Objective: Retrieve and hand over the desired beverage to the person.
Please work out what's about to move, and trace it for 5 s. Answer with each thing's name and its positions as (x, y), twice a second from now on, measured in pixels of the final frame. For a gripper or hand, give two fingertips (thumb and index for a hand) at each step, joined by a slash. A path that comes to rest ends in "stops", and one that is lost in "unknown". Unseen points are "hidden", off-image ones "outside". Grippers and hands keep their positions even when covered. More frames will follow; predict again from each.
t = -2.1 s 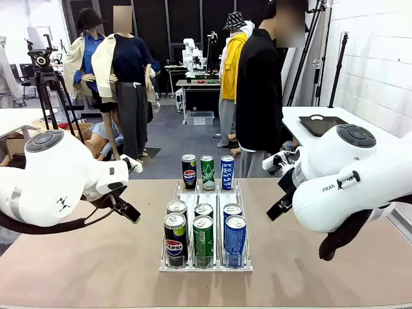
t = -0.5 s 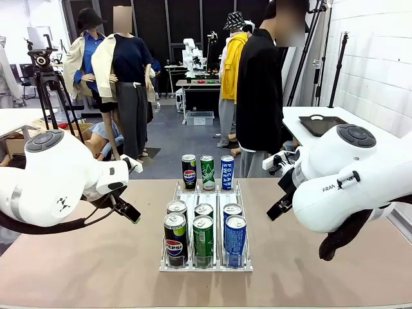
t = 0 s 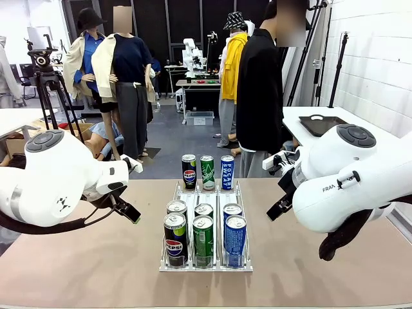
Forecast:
black serving tray: (325, 126) (325, 126) (325, 126) hidden (325, 126) (323, 116) (285, 116) (251, 124) (223, 133) (215, 137) (213, 140)
hand on the left: outside outside outside (290, 140)/(286, 148) outside (320, 110)/(321, 120) (264, 109)/(261, 121) (220, 117)/(214, 129) (189, 127)/(183, 138) (182, 131)/(175, 141) (181, 133)/(173, 144)
hand on the right: outside outside outside outside outside (325, 97)/(324, 106) (309, 97)/(308, 109) (282, 107)/(283, 120) (256, 121)/(260, 133) (250, 127)/(253, 139) (249, 131)/(251, 143)
robot's left gripper: (136, 220)/(116, 207) (136, 220)/(116, 207) (134, 211)/(113, 200) (119, 167)/(103, 164) (91, 141)/(79, 149) (66, 142)/(59, 153) (40, 125)/(40, 139) (44, 127)/(43, 141) stops
robot's right gripper: (291, 203)/(271, 217) (291, 203)/(271, 217) (294, 188)/(273, 201) (309, 158)/(289, 165) (322, 141)/(307, 136) (358, 148)/(350, 135) (370, 147)/(368, 130) (372, 147)/(373, 129) stops

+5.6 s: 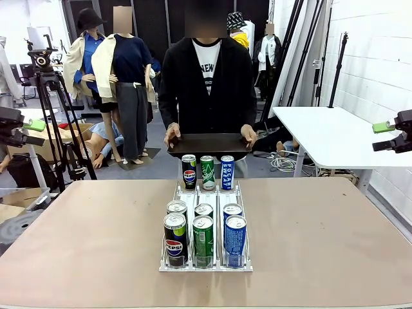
black serving tray: (209, 144) (208, 147) (208, 151) (207, 153) stops
blue can with Pocari Sweat lettering: (227, 173) (227, 173) (228, 173) (228, 161) (228, 128) (229, 99) (230, 96) (229, 98) (230, 102) (230, 129) (230, 159)
hand on the left: (179, 135)/(170, 146) (174, 141)/(170, 150) (170, 147)/(170, 153) (166, 150)/(170, 155) stops
hand on the right: (247, 136)/(248, 147) (238, 146)/(244, 155) (228, 155)/(240, 163) (222, 152)/(238, 158) (221, 124)/(237, 126) (220, 96)/(236, 96) (221, 92)/(238, 92) (220, 95)/(237, 95) (221, 99)/(237, 99) (222, 125)/(238, 126) (223, 154)/(238, 155)

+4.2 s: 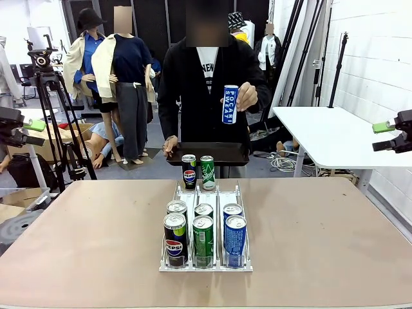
blue can with Pocari Sweat lettering: (230, 104) (230, 146) (229, 168) (229, 173) stops
hand on the right: (221, 100)/(238, 100) (223, 142)/(238, 143) (223, 163)/(237, 163) (222, 167)/(237, 167) (241, 153)/(257, 165) (243, 144)/(245, 154) (245, 144)/(245, 154) (248, 142)/(248, 153) (250, 142)/(249, 152) (250, 142)/(249, 152) outside
robot's right gripper: (373, 147)/(373, 130) (373, 147)/(373, 130) (373, 147)/(373, 130) (373, 147)/(373, 130) (373, 147)/(373, 130) (372, 147)/(373, 129) (344, 143)/(342, 124) (314, 142)/(302, 127) (297, 141)/(280, 131) (280, 152)/(260, 148) (265, 163)/(241, 165)

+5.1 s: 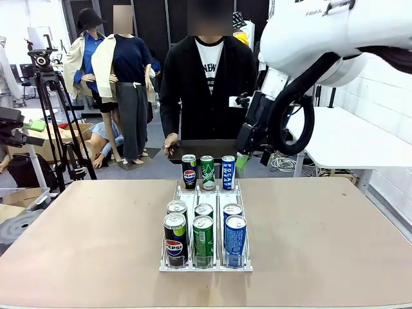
robot's right gripper: (263, 165)/(239, 168) (257, 184)/(231, 190) (255, 200)/(228, 207) (254, 206)/(227, 215) (253, 213)/(226, 223) (252, 219)/(224, 229) (249, 219)/(222, 229) (247, 226)/(220, 236) (247, 225)/(220, 236) (243, 228)/(225, 235) (242, 228)/(226, 234)

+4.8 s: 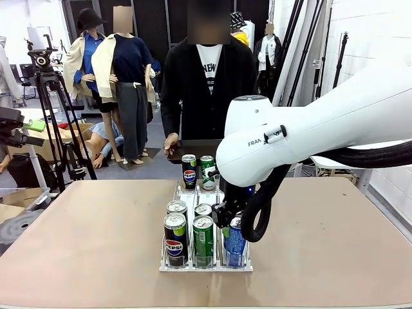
black serving tray: (209, 151) (209, 151) (209, 151) (209, 151) (209, 151) (209, 151) (209, 151) (209, 151) (210, 147) (212, 136) (209, 136)
blue can with small white print: (238, 241) (238, 241) (239, 220) (246, 192) (276, 169) (316, 157) (345, 156) (350, 157) stops
blue can with small white print: (232, 229) (232, 229) (234, 233) (235, 241) stops
hand on the left: (167, 149)/(171, 154) (166, 149)/(171, 154) (166, 149)/(171, 154) (166, 149)/(171, 154) (166, 149)/(171, 154) (166, 149)/(171, 154) (166, 149)/(171, 154) (166, 149)/(171, 154) (167, 145)/(171, 151) (169, 130)/(169, 138) (162, 128)/(158, 137)
hand on the right: outside outside outside outside (250, 143)/(248, 152) (250, 143)/(248, 152) (250, 143)/(248, 152) (250, 143)/(248, 152) (251, 140)/(249, 149) (256, 127)/(256, 137) (261, 124)/(263, 135)
robot's right gripper: (242, 228)/(226, 234) (242, 228)/(226, 234) (244, 208)/(228, 215) (249, 179)/(233, 187) (276, 152)/(260, 159) (320, 141)/(303, 146) (355, 144)/(340, 148) stops

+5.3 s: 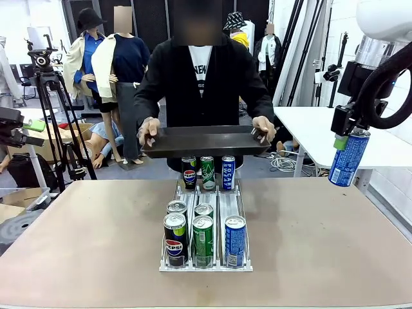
black serving tray: (205, 142) (207, 161) stops
blue can with small white print: (349, 157) (349, 157) (338, 151) (304, 128) (269, 124) (252, 128) (238, 134) (236, 143) (236, 145) (236, 143) (236, 147)
hand on the left: (153, 134)/(149, 144) (150, 152)/(146, 165) (149, 156)/(145, 169) (147, 157)/(145, 169) (139, 158)/(144, 169) (140, 159)/(145, 170) (140, 160)/(145, 171) (139, 158)/(144, 169) stops
hand on the right: (264, 129)/(265, 141) (272, 149)/(270, 162) (271, 153)/(269, 166) (272, 154)/(270, 167) (273, 157)/(270, 169) (274, 157)/(271, 170) (274, 158)/(271, 171) (274, 156)/(271, 169) (274, 154)/(271, 167) (274, 151)/(271, 164) (274, 156)/(270, 169)
robot's right gripper: (354, 144)/(339, 148) (354, 144)/(339, 148) (346, 141)/(332, 146) (309, 112)/(295, 117) (270, 112)/(257, 117) (250, 112)/(238, 117) (240, 122)/(228, 127) (239, 132)/(227, 136) (239, 135)/(228, 139) (239, 130)/(226, 135) (244, 118)/(223, 124)

